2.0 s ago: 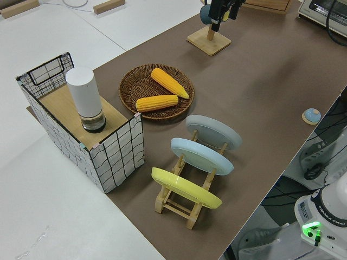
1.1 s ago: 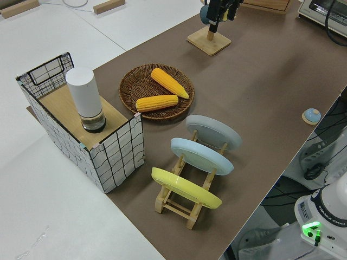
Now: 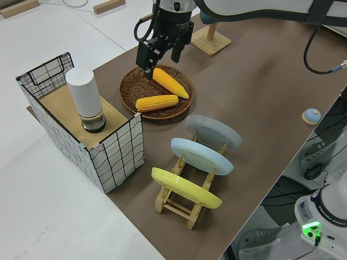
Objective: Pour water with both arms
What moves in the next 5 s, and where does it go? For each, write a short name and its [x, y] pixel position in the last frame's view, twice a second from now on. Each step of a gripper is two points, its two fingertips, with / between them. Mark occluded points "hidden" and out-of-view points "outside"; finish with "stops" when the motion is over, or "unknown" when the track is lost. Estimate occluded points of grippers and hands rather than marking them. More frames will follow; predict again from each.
white and clear water bottle: [87, 100] [87, 100] [87, 100] [87, 100] [87, 100] [86, 98] [84, 96] [83, 87] [88, 69] [123, 55] [158, 41]
robot's left gripper: [173, 62]/[149, 78] [145, 89]/[114, 107] [119, 97]/[85, 115] [101, 90]/[70, 111] [102, 89]/[73, 110] [98, 92]/[74, 110] [94, 95]/[75, 108] [89, 85]/[70, 99] [97, 61]/[79, 77] [127, 38]/[111, 53] [164, 38]/[151, 52]
robot's right gripper: outside outside/[265, 2] outside/[244, 5] outside/[237, 2] outside/[234, 2] outside outside outside outside outside [274, 13]/[274, 14]

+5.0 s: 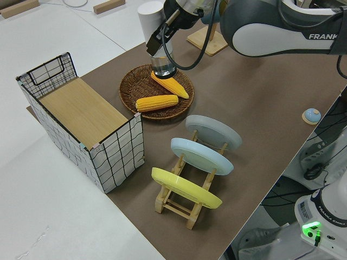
white and clear water bottle: [158, 41] [191, 49] [212, 56] [230, 63] [232, 64] [233, 65] [244, 68] [258, 71] [264, 75] [266, 79] [266, 79]
pink mug: hidden [260, 45] [252, 61] [242, 79] [240, 80] [237, 80] stops
robot's left gripper: [164, 38]/[151, 52] [197, 48]/[188, 60] [222, 53]/[213, 64] [232, 62]/[225, 72] [233, 62]/[226, 73] [233, 63]/[226, 73] [246, 68]/[238, 77] [261, 70]/[253, 79] [268, 76]/[259, 84] [270, 78]/[261, 86] [270, 79]/[261, 87]
robot's right gripper: [274, 13]/[274, 14] [274, 36]/[273, 36] [263, 59]/[262, 59] [252, 75]/[252, 75] [252, 76]/[246, 77] [261, 51]/[245, 51] outside outside outside outside outside

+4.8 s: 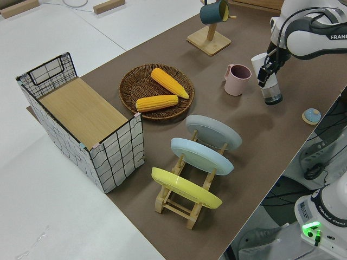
white and clear water bottle: [267, 79] [265, 79] [263, 79] [264, 78] [265, 76] [266, 75] [267, 76] [267, 77] [267, 78] [267, 78] [252, 74]
robot's left gripper: [270, 78]/[261, 86] [268, 78]/[259, 87] [267, 77]/[258, 85] [268, 76]/[259, 84] [269, 73]/[260, 81] [269, 72]/[262, 80] [269, 75]/[262, 84] [270, 75]/[263, 83] [270, 69]/[263, 78] [269, 75]/[262, 84] [262, 74]/[256, 84]

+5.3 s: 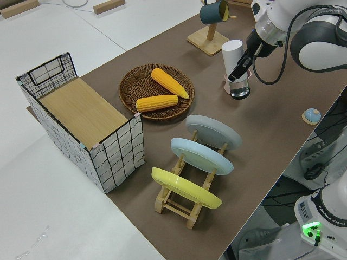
white and clear water bottle: [236, 69] [199, 44] [161, 26] [113, 48] [94, 60] [77, 71] [76, 78] [75, 84] [75, 90] stops
robot's left gripper: [236, 67]/[229, 79] [203, 35]/[194, 46] [167, 20]/[154, 31] [120, 47]/[102, 60] [94, 55]/[74, 71] [84, 68]/[65, 83] [83, 79]/[65, 94] [82, 86]/[65, 100] [83, 84]/[62, 101] [88, 82]/[62, 104] [104, 84]/[77, 108]

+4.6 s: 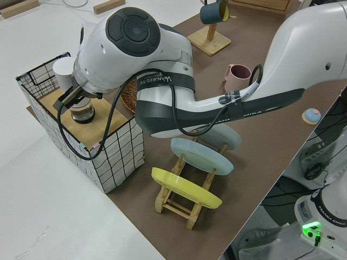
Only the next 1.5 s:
robot's left gripper: [91, 84]/[64, 106] [110, 82]/[83, 105] [167, 44]/[142, 62] [202, 21]/[181, 34]

